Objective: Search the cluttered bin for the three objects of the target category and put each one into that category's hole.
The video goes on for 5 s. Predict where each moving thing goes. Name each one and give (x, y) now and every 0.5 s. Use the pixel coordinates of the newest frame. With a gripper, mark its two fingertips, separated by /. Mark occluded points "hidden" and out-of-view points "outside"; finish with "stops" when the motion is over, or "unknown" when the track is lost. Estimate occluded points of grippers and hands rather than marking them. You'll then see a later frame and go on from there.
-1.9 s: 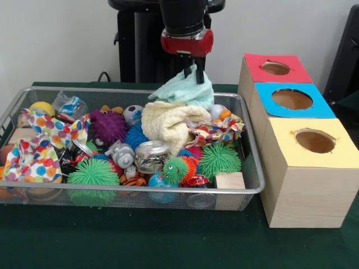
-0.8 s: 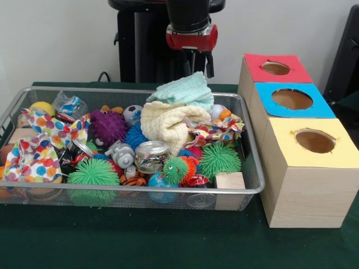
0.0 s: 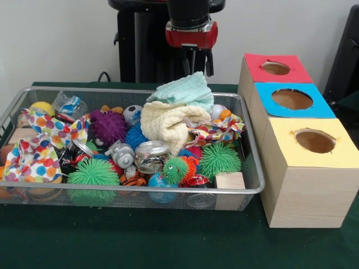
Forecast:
gripper: (204, 75)/(187, 74) (203, 75)/(186, 74) (204, 75)/(187, 74) (196, 75)/(194, 74) (195, 74)/(195, 74) (193, 75)/(193, 75) (203, 75)/(185, 75) (201, 79)/(184, 79) (191, 77)/(173, 77) (167, 84)/(148, 83) (146, 101)/(127, 98)

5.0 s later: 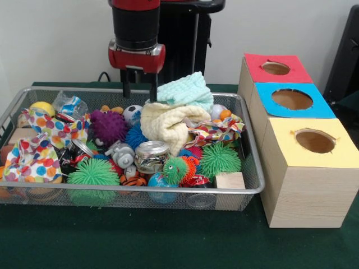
crushed plastic bottle: (72, 108) (72, 108) (72, 108) (72, 108) (71, 108) (71, 108) (71, 108) (71, 109) (71, 109) (74, 110) (76, 114)
gripper: (146, 101)/(127, 98) (122, 102)/(104, 99) (103, 88)/(85, 83) (86, 87)/(69, 82) (84, 99)/(67, 95) (87, 109)/(69, 106) (90, 110)/(72, 106) (84, 107)/(66, 102) (78, 108)/(60, 103) (77, 123)/(59, 118) (80, 132)/(63, 127)

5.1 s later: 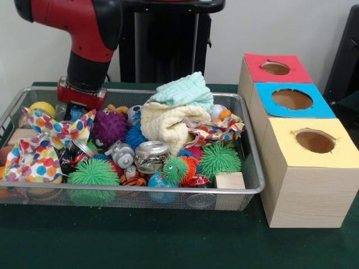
crushed plastic bottle: (76, 115) (76, 117) (75, 112) (82, 100) (90, 97) (100, 95) (105, 87) (115, 73) (146, 64) (182, 57) (215, 52)
gripper: (75, 132)/(66, 130) (66, 130)/(66, 130) (64, 127)/(64, 127) (69, 107)/(69, 107) (77, 104)/(77, 104) (86, 102)/(86, 102) (91, 94)/(91, 94) (101, 79)/(101, 79) (131, 72)/(131, 72) (176, 64)/(176, 64) (208, 59)/(208, 59)

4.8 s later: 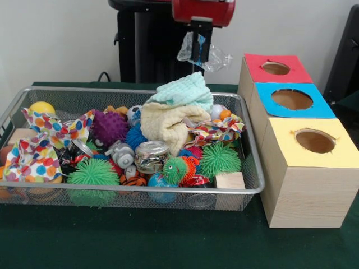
crushed plastic bottle: (204, 53) (231, 49) (248, 50) (264, 49) (275, 41) (267, 42) (259, 53) (257, 63) (260, 69) (265, 71) (269, 71)
gripper: (196, 61)/(196, 61) (225, 58)/(225, 58) (244, 58)/(244, 58) (263, 54)/(263, 54) (276, 44)/(276, 44) (266, 42)/(266, 42) (257, 52)/(257, 52) (255, 62)/(255, 62) (257, 70)/(257, 70) (262, 69)/(262, 69) (265, 69)/(265, 69)

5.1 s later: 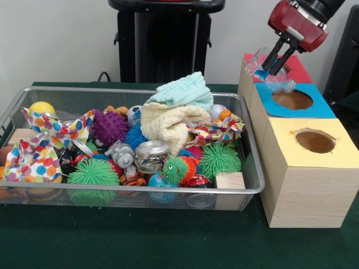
crushed plastic bottle: (270, 71) (273, 75) (280, 80) (281, 84) (277, 86) (278, 86) (284, 87) (291, 89) (291, 93) hidden hidden
gripper: (265, 68)/(265, 68) (269, 71)/(269, 71) (278, 76)/(278, 76) (280, 79)/(280, 79) (275, 79)/(275, 79) (278, 81)/(278, 81) (284, 84)/(284, 84) (296, 85)/(296, 85) (300, 87)/(300, 87) (308, 95)/(294, 81) (301, 107)/(283, 95)

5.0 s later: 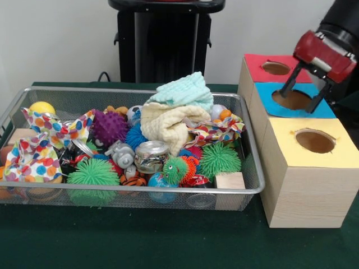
mint green cloth: (183, 92) (183, 92) (183, 92) (183, 92) (183, 92) (182, 93) (179, 94) (175, 94) (164, 95) (146, 94) (142, 92)
pale yellow cloth: (171, 124) (171, 124) (171, 124) (171, 124) (171, 124) (172, 126) (170, 128) (166, 130) (151, 128) (125, 122) (114, 117)
polka dot paper: (215, 132) (215, 132) (215, 132) (215, 132) (215, 132) (217, 133) (215, 135) (212, 138) (194, 139) (159, 139) (145, 138)
glass jar with metal lid: (152, 157) (152, 157) (152, 157) (152, 157) (152, 157) (152, 157) (149, 159) (144, 160) (136, 161) (127, 164) (127, 165)
purple spiky ball: (110, 128) (110, 128) (110, 128) (110, 128) (110, 128) (110, 128) (109, 128) (108, 128) (103, 127) (94, 126) (89, 124)
green spiky ball: (220, 160) (220, 160) (220, 160) (220, 160) (220, 160) (220, 161) (219, 161) (218, 162) (212, 161) (204, 159) (204, 159)
gripper: (301, 107)/(283, 95) (201, 120)/(181, 110) (155, 112)/(137, 104) (196, 121)/(176, 116) (211, 129)/(192, 124) (214, 133)/(196, 128) (210, 143)/(193, 138) (205, 145)/(193, 141) (190, 146)/(178, 141) (144, 137)/(135, 132) (137, 136)/(128, 131)

